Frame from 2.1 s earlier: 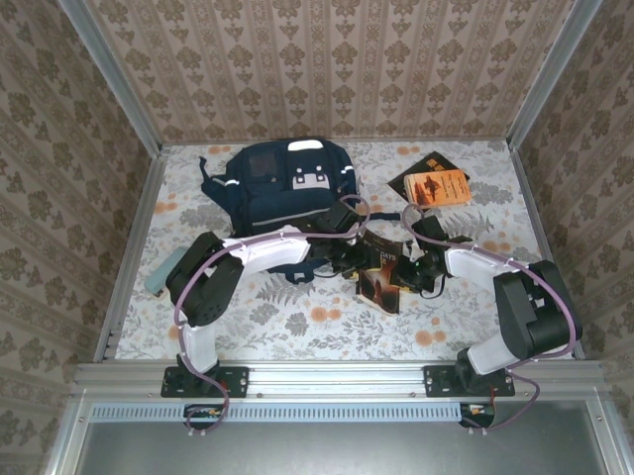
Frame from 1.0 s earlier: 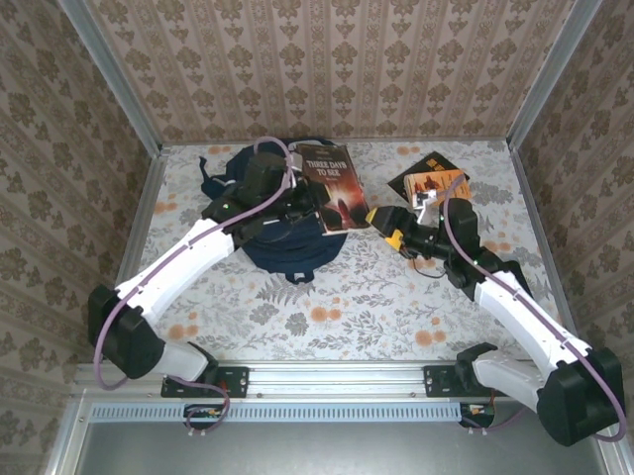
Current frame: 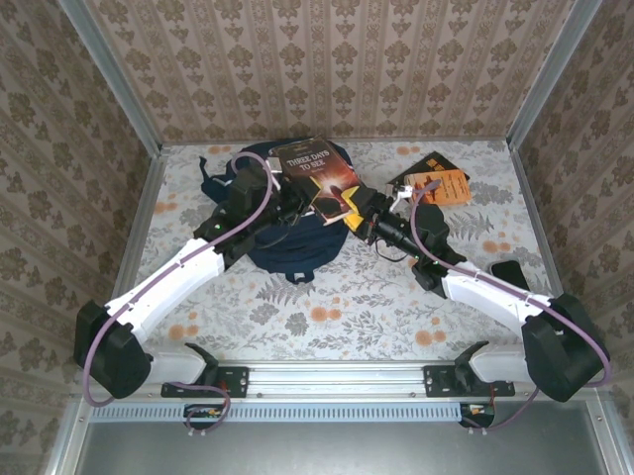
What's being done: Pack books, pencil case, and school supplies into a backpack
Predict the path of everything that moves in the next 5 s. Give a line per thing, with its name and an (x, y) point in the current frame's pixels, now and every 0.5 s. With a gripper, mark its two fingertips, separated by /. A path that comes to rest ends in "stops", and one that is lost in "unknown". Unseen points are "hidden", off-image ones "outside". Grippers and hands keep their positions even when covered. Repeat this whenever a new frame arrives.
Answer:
navy blue backpack: (290, 205) (290, 205) (290, 205) (290, 205) (290, 205) (290, 204) (290, 203) (295, 203) (308, 207) (316, 213) (315, 213)
brown Three Days to See book: (320, 180) (331, 189) (375, 211) (387, 215) (390, 220) (391, 222) (394, 222) (388, 219) (358, 215) (331, 202) (316, 200)
left gripper: (319, 184)/(313, 194) (308, 184)/(296, 210) (312, 209)/(308, 215) (324, 228)/(319, 231) (327, 234)/(323, 237) (324, 229)/(320, 232) (319, 216)/(315, 219) (317, 199)/(313, 202) (335, 197)/(331, 200) (340, 197)/(336, 200) (333, 190)/(329, 193)
right gripper: (343, 195)/(344, 217) (348, 205)/(352, 215) (387, 221)/(390, 227) (397, 226)/(400, 231) (400, 229)/(403, 234) (401, 231)/(404, 236) (404, 231)/(407, 236) (401, 231)/(404, 236) (375, 226)/(379, 233) (346, 216)/(349, 222) (332, 210)/(335, 217)

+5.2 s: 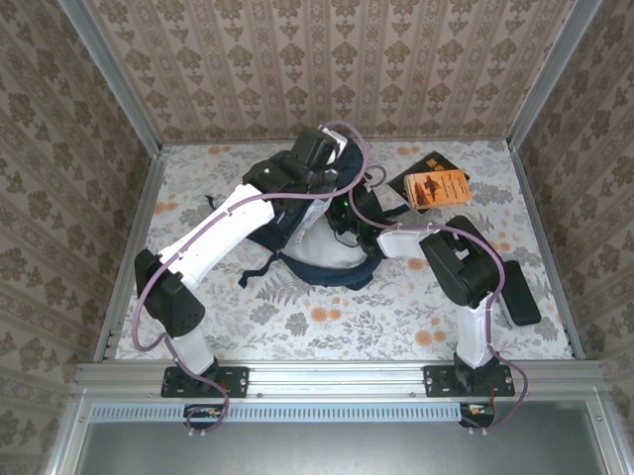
navy blue backpack: (314, 213) (308, 216) (295, 218) (291, 222) (286, 227) (282, 231) stops
brown Three Days to See book: (310, 199) (310, 207) (291, 210) hidden hidden hidden hidden hidden hidden hidden hidden
orange paperback book: (437, 188) (437, 188) (437, 188) (438, 193) (439, 198) (438, 205) (432, 220) (426, 232) (422, 244) (418, 255) (407, 261)
left gripper: (330, 188)/(326, 191) (317, 186)/(313, 189) (301, 194)/(297, 197) (304, 201)/(300, 204) (307, 207)/(303, 212) (310, 213)/(306, 218) (316, 211)/(313, 217) (330, 215)/(323, 223) (349, 222)/(337, 233) (368, 229)/(351, 243) (378, 241)/(361, 254)
right gripper: (326, 208)/(329, 215) (334, 204)/(342, 225) (368, 212)/(382, 230) (382, 202)/(396, 218) (396, 192)/(410, 207) (409, 185)/(423, 200) (418, 190)/(434, 208) (417, 200)/(436, 218) (411, 213)/(434, 229) (404, 227)/(431, 239) (401, 243)/(423, 255)

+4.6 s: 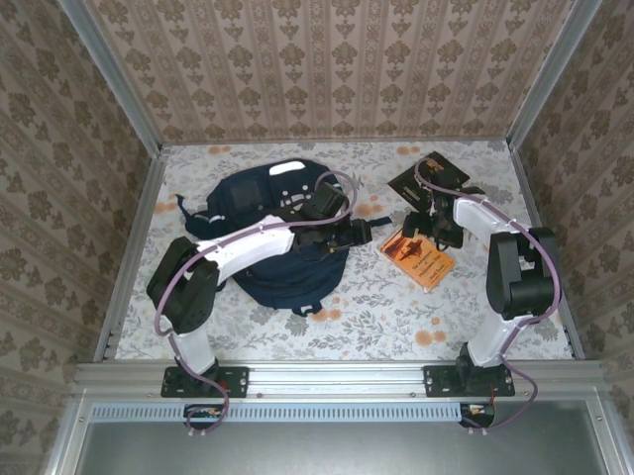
orange paperback book: (417, 257) (405, 262) (397, 265) (397, 264) (397, 263) (394, 260) (386, 252) (377, 237) (364, 218) (351, 197) (352, 190)
left gripper: (371, 231)/(354, 245) (380, 244)/(363, 257) (387, 254)/(371, 266) (389, 255)/(374, 269) (387, 250)/(373, 266) (388, 246)/(373, 263) (386, 236)/(365, 255) (374, 221)/(349, 243) (358, 205)/(341, 225) (341, 190)/(335, 203) (341, 182)/(334, 199)
right gripper: (403, 230)/(431, 241) (400, 246)/(422, 259) (400, 258)/(417, 270) (404, 261)/(418, 272) (405, 262)/(417, 273) (405, 262)/(414, 273) (402, 255)/(407, 264) (397, 242)/(401, 251) (393, 228)/(400, 244) (390, 216)/(402, 240) (380, 207)/(387, 229)

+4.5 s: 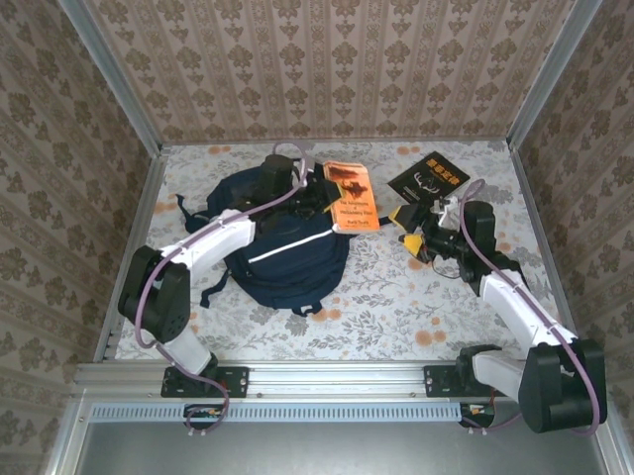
navy blue backpack: (282, 231) (282, 231) (282, 231) (282, 231) (282, 231) (282, 231) (290, 230) (299, 229) (308, 228) stops
orange paperback book: (351, 197) (352, 190) (353, 182) (362, 189) (388, 210) (404, 223) (399, 227) (391, 228) (382, 230) (344, 220) (318, 215)
left gripper: (341, 190)/(335, 203) (341, 182)/(334, 199) (341, 173)/(333, 195) (332, 183)/(317, 204) (331, 230)/(323, 238) (334, 257)/(329, 260) (334, 245)/(329, 248) (333, 226)/(329, 229) (332, 206)/(328, 209) stops
right gripper: (390, 216)/(402, 240) (380, 207)/(387, 229) (370, 199)/(372, 217) (371, 203)/(373, 214) (393, 226)/(396, 233) (406, 238)/(409, 244) (404, 240)/(407, 246) (399, 241)/(403, 247) (394, 242)/(398, 248) (355, 233)/(359, 240) (330, 224)/(337, 235)

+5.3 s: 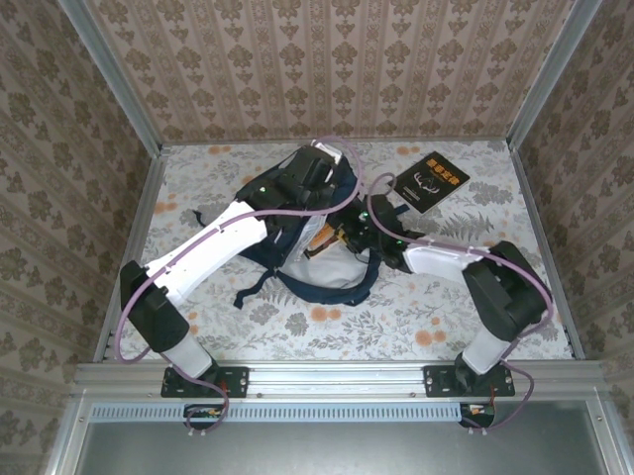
navy blue backpack: (309, 226) (304, 231) (300, 236) (296, 239) stops
black book with antlers: (429, 182) (429, 182) (429, 182) (428, 184) (422, 196) (417, 208) (411, 243) (420, 266) (420, 267) (421, 268) (415, 269)
left gripper: (324, 202)/(320, 205) (315, 208)/(311, 212) (307, 214)/(303, 218) (301, 219)/(297, 223) (303, 218)/(299, 223) (305, 217)/(301, 222) (312, 214)/(308, 220) (329, 209)/(325, 216) (388, 235)/(378, 246) (400, 261)/(391, 273) (399, 268)/(388, 278)
right gripper: (328, 218)/(339, 235) (347, 200)/(361, 216) (365, 182)/(383, 198) (381, 171)/(401, 186) (382, 186)/(402, 199) (383, 200)/(402, 213) (376, 240)/(388, 255) (391, 270)/(405, 283) (436, 256)/(446, 274) (437, 263)/(447, 278) (429, 267)/(439, 280)

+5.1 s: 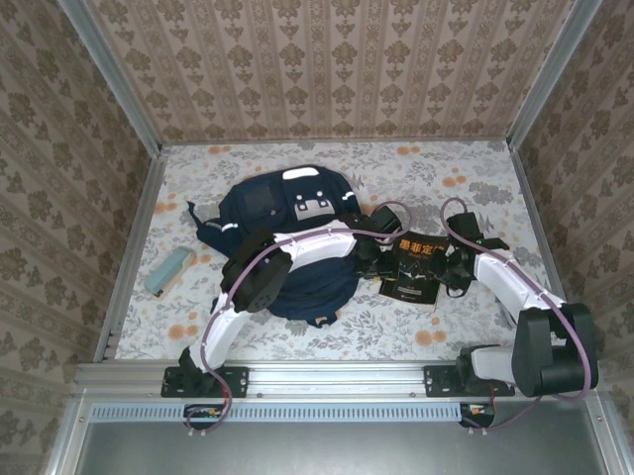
black book with antlers: (415, 268) (414, 265) (416, 240) (384, 226) (362, 215) (347, 213) (342, 212) (325, 204) (317, 192) (316, 184) (317, 186)
left gripper: (399, 268)/(388, 278) (401, 268)/(388, 278) (372, 203)/(344, 221) (369, 196)/(343, 218) (358, 194)/(337, 220) (343, 185)/(324, 215) (325, 194)/(315, 209) (308, 190)/(302, 201) (302, 181)/(296, 194) stops
right gripper: (429, 267)/(436, 278) (424, 264)/(428, 271) (426, 233)/(429, 238) (397, 217)/(400, 222) (377, 204)/(379, 208) (361, 203)/(363, 207) (362, 213)/(365, 217) (375, 209)/(384, 231) (358, 199)/(361, 231) (341, 191)/(341, 226) (340, 196)/(341, 220)

